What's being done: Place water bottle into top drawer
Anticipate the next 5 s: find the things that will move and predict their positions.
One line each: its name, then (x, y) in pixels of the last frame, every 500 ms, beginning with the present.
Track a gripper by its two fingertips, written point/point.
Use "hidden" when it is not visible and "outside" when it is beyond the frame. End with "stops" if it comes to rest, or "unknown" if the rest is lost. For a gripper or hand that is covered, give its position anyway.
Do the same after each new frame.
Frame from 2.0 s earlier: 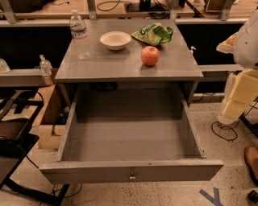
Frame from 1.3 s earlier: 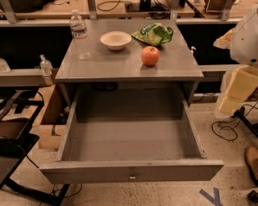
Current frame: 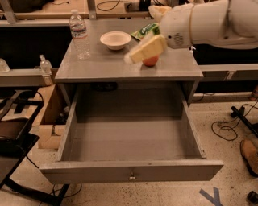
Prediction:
robot gripper with yellow fingers: (127, 60)/(150, 9) (112, 46)/(145, 1) (104, 41)/(139, 0) (91, 40)/(128, 4) (75, 38)/(110, 9) (65, 37)/(95, 12) (67, 39)/(88, 19) (67, 39)/(85, 21) (63, 37)/(80, 21) (61, 35)/(76, 21) (63, 33)/(74, 23)

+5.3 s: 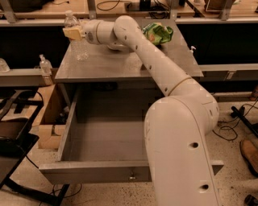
clear plastic water bottle: (76, 36) (76, 32) (76, 27) (85, 37) (94, 47) (99, 74) (103, 92) (107, 102) (109, 106) stops
robot gripper with yellow fingers: (64, 31)/(73, 24) (64, 27)/(74, 19) (64, 22)/(75, 14) (73, 33)/(85, 23) (82, 43)/(95, 32) (88, 71)/(99, 60) (93, 91)/(103, 79) (98, 101)/(107, 91) (99, 107)/(109, 95) (99, 109)/(110, 94) (99, 111)/(111, 94)

